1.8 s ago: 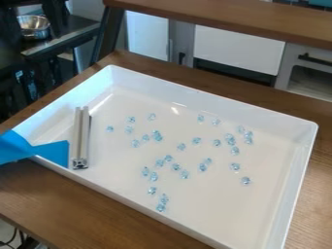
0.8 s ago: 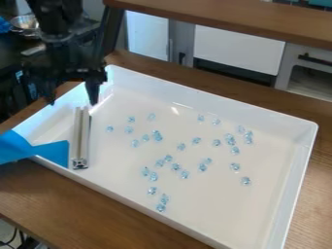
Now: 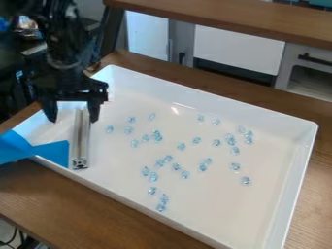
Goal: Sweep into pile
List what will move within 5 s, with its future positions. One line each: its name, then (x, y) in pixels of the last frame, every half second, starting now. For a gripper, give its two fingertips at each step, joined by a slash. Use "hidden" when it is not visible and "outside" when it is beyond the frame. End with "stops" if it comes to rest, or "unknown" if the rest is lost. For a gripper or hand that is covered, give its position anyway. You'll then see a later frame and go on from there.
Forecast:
silver aluminium bar: (81, 138) (81, 138) (75, 138) (85, 137) (104, 136) (128, 137) (155, 140) (183, 142) (226, 145) (259, 149) (221, 119)
translucent blue beads: (183, 152) (183, 152) (183, 152) (183, 152) (184, 150) (187, 150) (191, 151) (198, 151) (222, 151) (239, 150) (242, 149)
black robot gripper: (53, 122)/(94, 122) (53, 131)/(92, 131) (65, 134)/(86, 134) (76, 132)/(96, 133) (94, 131)/(114, 132) (117, 131)/(137, 132) (143, 133)/(163, 134) (171, 135)/(190, 135) (213, 138)/(232, 136) (242, 142)/(263, 139) (206, 116)/(227, 115)

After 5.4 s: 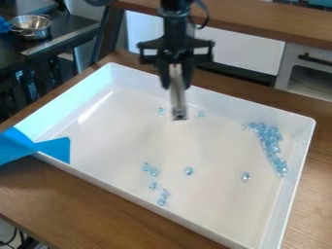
silver aluminium bar: (177, 89) (147, 115) (134, 139) (142, 156) (146, 160) (154, 164) (180, 167) (216, 157) (253, 148) (224, 129) (196, 111)
translucent blue beads: (242, 149) (242, 149) (242, 149) (242, 149) (242, 149) (243, 149) (246, 149) (250, 148) (254, 147) stops
black robot gripper: (166, 89)/(187, 89) (141, 109)/(160, 113) (131, 128)/(149, 135) (139, 143)/(157, 151) (141, 148)/(160, 156) (146, 153)/(166, 159) (169, 157)/(190, 160) (202, 149)/(223, 149) (235, 142)/(256, 138) (208, 125)/(229, 122) (182, 107)/(203, 107)

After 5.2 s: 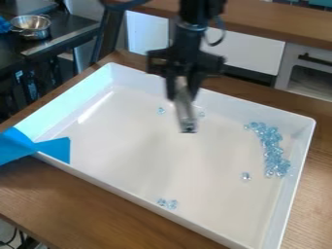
silver aluminium bar: (184, 103) (144, 130) (153, 143) (162, 156) (171, 168) (213, 147) (244, 133) (234, 120) (179, 93) (127, 94) (123, 108)
translucent blue beads: (255, 147) (255, 147) (253, 144) (251, 141) (249, 138) (254, 136) (258, 134) stops
white plastic tray: (176, 150) (176, 149) (174, 147) (173, 145) stops
black robot gripper: (171, 100)/(192, 100) (131, 123)/(153, 125) (139, 136)/(161, 135) (147, 148)/(168, 145) (155, 161)/(175, 155) (197, 143)/(214, 137) (228, 131)/(244, 123) (217, 119)/(235, 111) (164, 92)/(183, 89) (119, 89)/(137, 91) (117, 103)/(135, 106)

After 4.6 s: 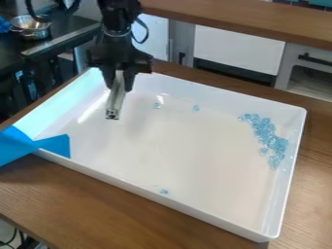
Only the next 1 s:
silver aluminium bar: (116, 94) (125, 111) (140, 115)
black robot gripper: (110, 88)/(128, 91) (119, 106)/(136, 110) (134, 110)/(150, 114)

